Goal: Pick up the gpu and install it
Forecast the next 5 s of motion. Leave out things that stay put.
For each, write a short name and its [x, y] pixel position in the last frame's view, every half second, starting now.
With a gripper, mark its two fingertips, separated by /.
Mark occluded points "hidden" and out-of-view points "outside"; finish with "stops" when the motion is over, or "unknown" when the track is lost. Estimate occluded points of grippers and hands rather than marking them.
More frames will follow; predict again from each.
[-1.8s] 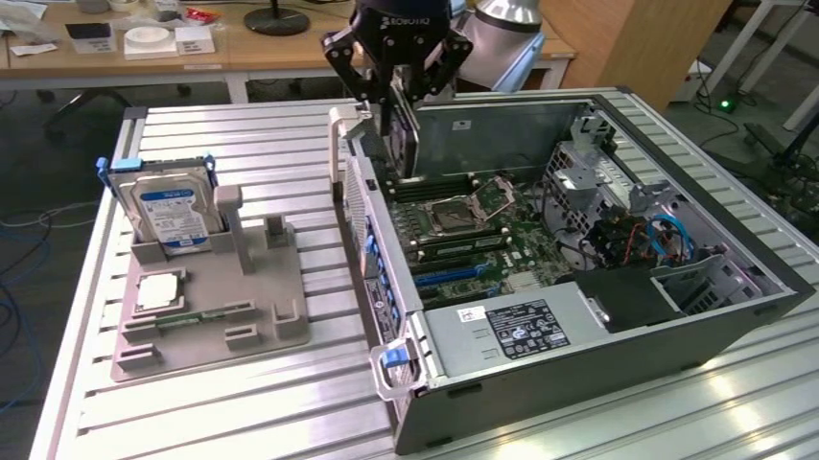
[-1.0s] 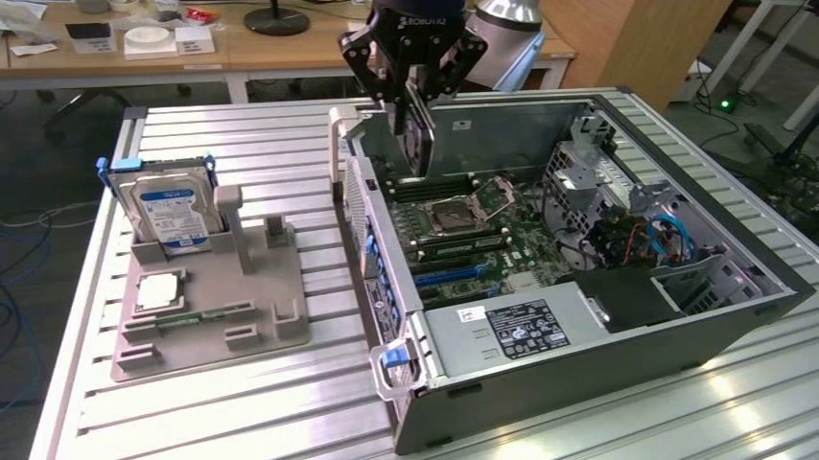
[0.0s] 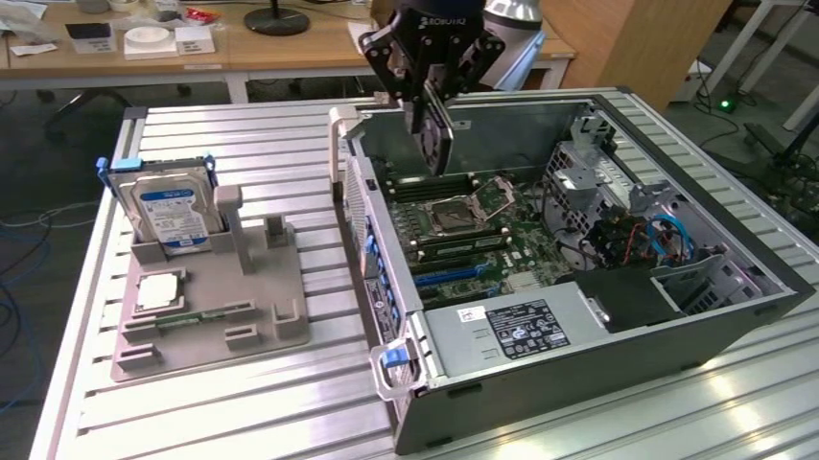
graphics card: [433, 120] [441, 119] [452, 118] [462, 118] [472, 117] [483, 116] [495, 115] [509, 114] [521, 113] [531, 112] [536, 112]
gripper: [429, 127]/[412, 129] [438, 127]/[421, 128] [447, 126]/[431, 127] [457, 125]/[441, 127] [468, 124]/[452, 126] [479, 123]/[463, 125] [490, 123]/[475, 124] [501, 122]/[486, 123] [515, 121]/[500, 122] [529, 120]/[515, 121] [532, 119]/[517, 121]

